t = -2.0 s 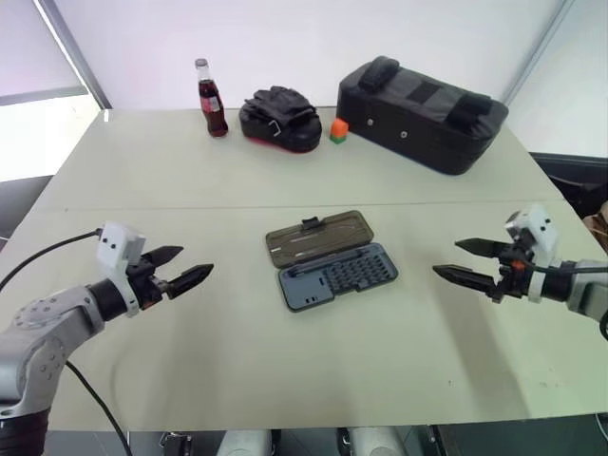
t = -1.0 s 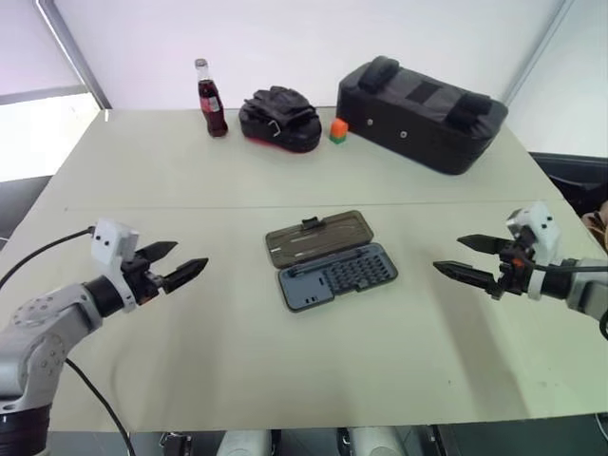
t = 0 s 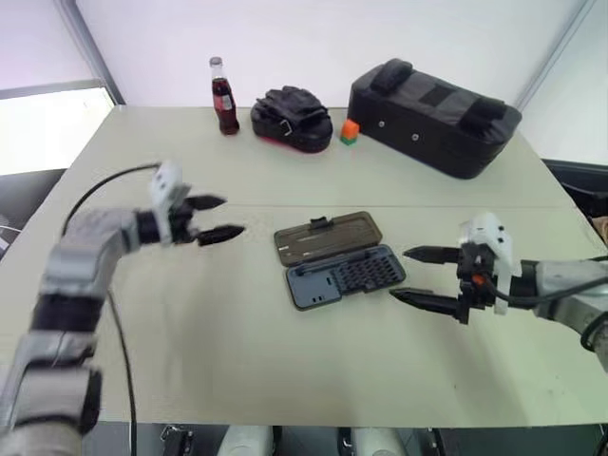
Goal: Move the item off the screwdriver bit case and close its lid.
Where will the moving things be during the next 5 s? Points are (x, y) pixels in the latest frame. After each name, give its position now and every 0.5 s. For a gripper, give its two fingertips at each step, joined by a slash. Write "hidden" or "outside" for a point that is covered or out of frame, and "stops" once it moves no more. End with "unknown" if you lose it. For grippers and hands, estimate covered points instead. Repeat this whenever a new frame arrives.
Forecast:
screwdriver bit case with hinged lid: (338, 260) (334, 260) (330, 270) (325, 286) (318, 303) (306, 315) (313, 300) stops
left gripper: (227, 200)/(245, 228) (271, 216)/(282, 244) (285, 229)/(291, 247) (288, 239)/(291, 249) (290, 250)/(291, 254) (282, 258)/(283, 262) (281, 251)/(281, 255) (282, 246)/(283, 256) (276, 223)/(280, 254) (255, 231)/(258, 244) (266, 308)/(266, 313)
right gripper: (403, 253)/(389, 292) (402, 238)/(380, 277) (405, 235)/(379, 269) (411, 235)/(383, 266) (416, 235)/(387, 264) (414, 234)/(386, 263) (409, 236)/(381, 264) (409, 234)/(381, 264) (410, 228)/(384, 258) (410, 210)/(386, 241) (394, 210)/(378, 235)

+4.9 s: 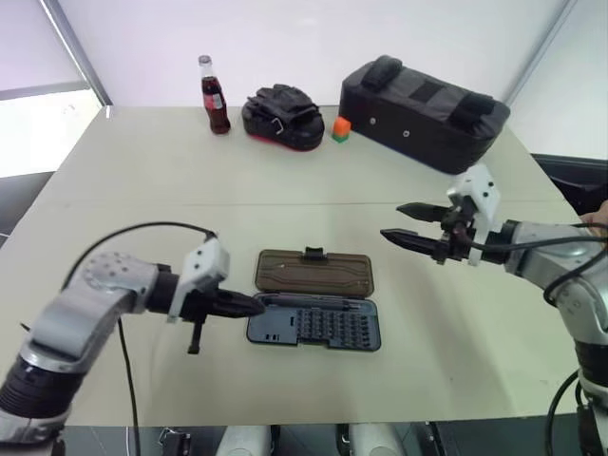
left gripper: (264, 305)/(264, 310) (272, 320)/(272, 324) (275, 320)/(275, 324) (273, 314)/(273, 318) (276, 315)/(276, 319) (281, 311)/(281, 314) (280, 313)/(280, 316) (286, 312)/(286, 316) (292, 312)/(292, 315) (298, 302)/(298, 306) (295, 265)/(295, 270)
right gripper: (396, 208)/(380, 231) (386, 217)/(368, 250) (386, 222)/(369, 256) (359, 228)/(350, 262) (350, 233)/(345, 267) (343, 254)/(342, 266) (340, 258)/(340, 262) (342, 251)/(342, 255) (345, 243)/(345, 247) stops

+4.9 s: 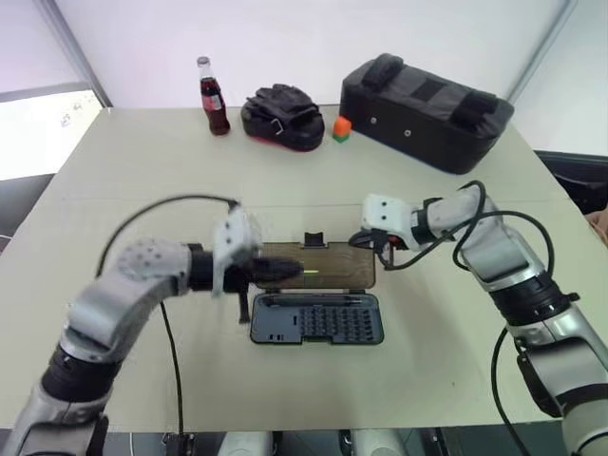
screwdriver bit case with hinged lid: (316, 295) (317, 296) (317, 296) (317, 296) (318, 296) (317, 300) (317, 316) (317, 319) (317, 319) (317, 320) (313, 323)
left gripper: (303, 266)/(303, 271) (264, 261)/(265, 265) (255, 258)/(256, 261) (277, 257)/(278, 260) (284, 246)/(285, 249) (290, 243)/(291, 246) (284, 299)/(282, 302) (301, 260)/(300, 263) (315, 274)/(313, 277) (321, 291)/(317, 294) (313, 295)/(310, 298)
right gripper: (349, 240)/(349, 244) (349, 242)/(349, 246) (350, 243)/(350, 247) (350, 235)/(348, 254) (351, 227)/(347, 276) (360, 247)/(354, 304) (370, 259)/(359, 311) (347, 284)/(345, 300) (328, 328)/(327, 334) (313, 348)/(313, 353) (302, 344)/(302, 349)

